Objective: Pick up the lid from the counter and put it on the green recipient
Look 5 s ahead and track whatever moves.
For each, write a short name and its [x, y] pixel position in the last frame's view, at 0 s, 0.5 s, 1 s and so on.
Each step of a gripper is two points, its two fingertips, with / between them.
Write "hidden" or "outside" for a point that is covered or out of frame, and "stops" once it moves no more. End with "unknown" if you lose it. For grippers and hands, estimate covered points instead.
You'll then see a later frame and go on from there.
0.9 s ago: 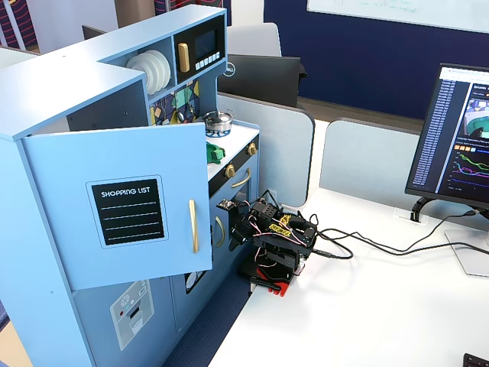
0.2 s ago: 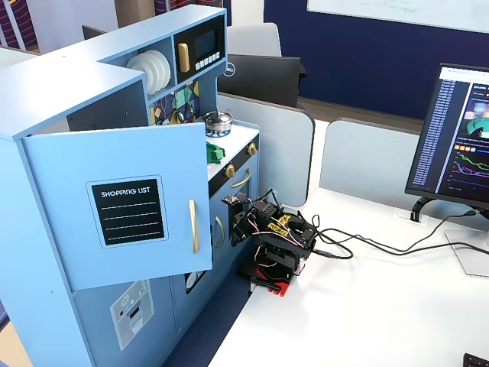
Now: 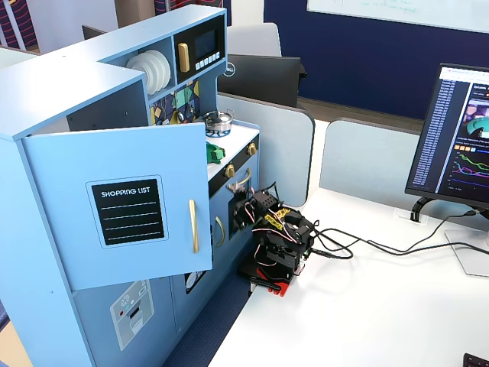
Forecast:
green lid: [212, 152] [212, 152] [212, 152] [212, 152] [212, 152] [212, 152] [210, 141] hidden hidden hidden hidden
black robot gripper: [238, 229]/[240, 229] [222, 177]/[224, 175] [210, 166]/[215, 164] [205, 161]/[214, 158] [201, 157]/[213, 153] [200, 155]/[209, 151] [200, 147]/[206, 144] [196, 143]/[202, 140] [190, 145]/[196, 142] [184, 148]/[189, 144] [183, 152]/[188, 149]

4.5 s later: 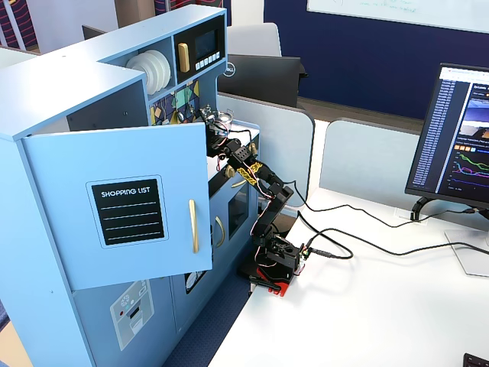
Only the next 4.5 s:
black robot gripper: [184, 148]/[189, 144] [183, 152]/[188, 149] [181, 156]/[187, 153] [180, 159]/[187, 156] [180, 160]/[190, 155] [180, 154]/[192, 149] [188, 151]/[199, 146] [204, 186]/[211, 182] [213, 231]/[217, 229] [225, 248]/[227, 248]

